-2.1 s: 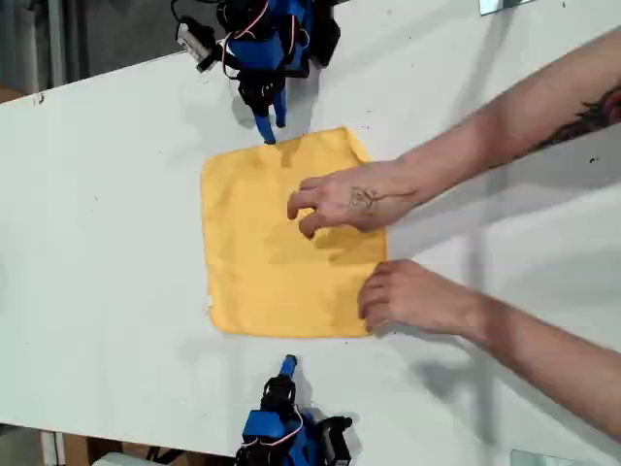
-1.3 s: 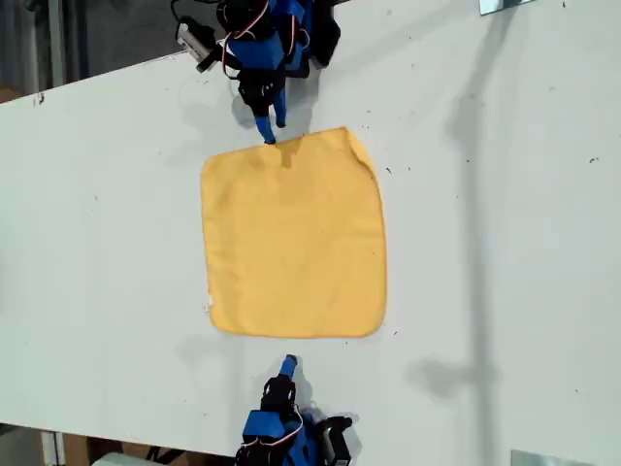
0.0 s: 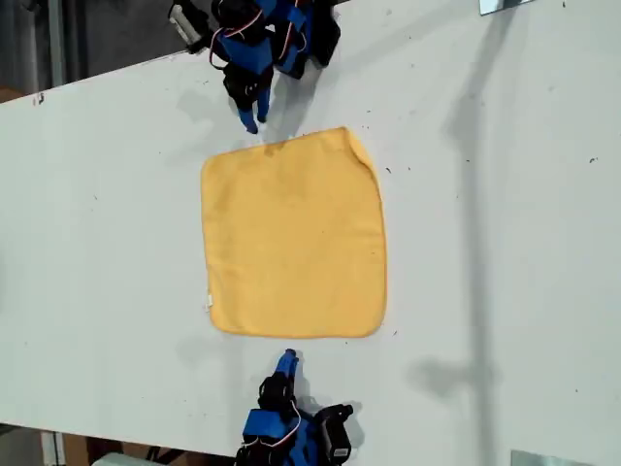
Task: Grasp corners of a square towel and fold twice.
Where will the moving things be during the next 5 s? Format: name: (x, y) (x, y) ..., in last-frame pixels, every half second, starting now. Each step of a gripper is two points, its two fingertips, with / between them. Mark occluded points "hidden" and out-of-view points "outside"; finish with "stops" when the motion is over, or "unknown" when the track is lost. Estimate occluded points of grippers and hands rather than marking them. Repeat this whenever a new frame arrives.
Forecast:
robot's left gripper: (294, 355)/(293, 352) (280, 345)/(280, 338) (280, 345)/(281, 338) (280, 345)/(281, 338) (281, 345)/(281, 338) (284, 344)/(284, 338) (284, 344)/(285, 338) (284, 344)/(285, 338) (286, 343)/(287, 338) (332, 324)/(335, 315) (361, 323)/(365, 309)
robot's right gripper: (270, 111)/(263, 119) (281, 138)/(279, 161) (331, 117)/(341, 142) (349, 133)/(359, 156) (353, 138)/(361, 157) (352, 138)/(353, 138) (353, 134)/(368, 161) (332, 146)/(346, 174) (332, 161)/(333, 163) stops

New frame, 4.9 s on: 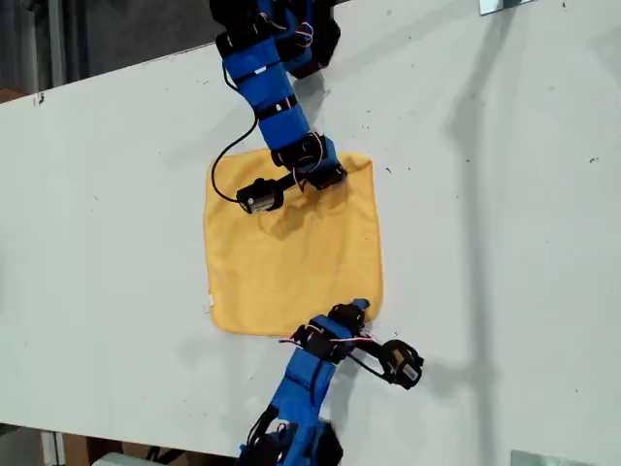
yellow square towel: (293, 242) (293, 241) (297, 238) (297, 233) (269, 232) (255, 236) stops
robot's left gripper: (359, 319)/(364, 305) (368, 319)/(373, 305) (373, 305)/(374, 305) (363, 302)/(363, 302) (280, 310)/(281, 309) (221, 316)/(221, 315) (243, 315)/(243, 315) (258, 317)/(258, 317) (257, 325)/(257, 317) (251, 334)/(252, 327) (262, 338)/(261, 331)
robot's right gripper: (334, 162)/(334, 162) (335, 162)/(335, 163) (340, 159)/(340, 159) (330, 153)/(331, 154) (257, 153)/(257, 154) (229, 169)/(229, 169) (236, 161)/(236, 161) (243, 160)/(243, 162) (245, 156)/(253, 185) (238, 144)/(245, 176) (243, 141)/(250, 173)

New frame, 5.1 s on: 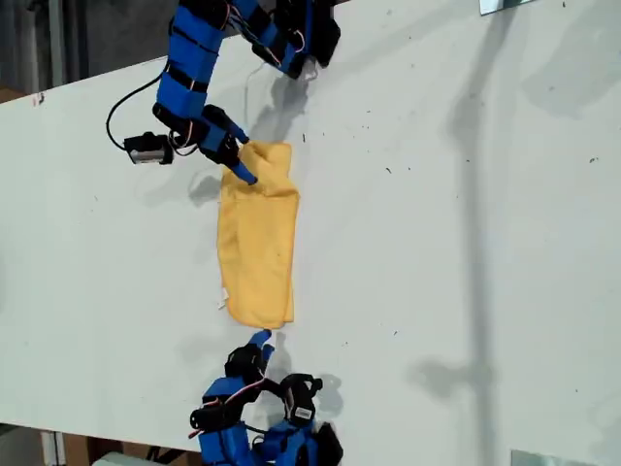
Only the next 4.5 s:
yellow square towel: (257, 233) (259, 224) (260, 216) (256, 201) (258, 227) (258, 237) stops
robot's left gripper: (266, 340)/(265, 333) (277, 346)/(276, 340) (284, 346)/(283, 340) (288, 347)/(287, 340) (288, 347)/(287, 340) (287, 347)/(286, 340) (288, 347)/(287, 341) (287, 347)/(285, 341) (284, 351)/(282, 344) (283, 358)/(279, 351)
robot's right gripper: (243, 138)/(250, 170) (257, 131)/(263, 162) (266, 124)/(266, 125) (235, 128)/(235, 129) (228, 192)/(228, 193) (238, 242)/(238, 242) (244, 257)/(255, 277) (223, 181)/(224, 189) (263, 132)/(261, 138) (270, 115)/(266, 120)

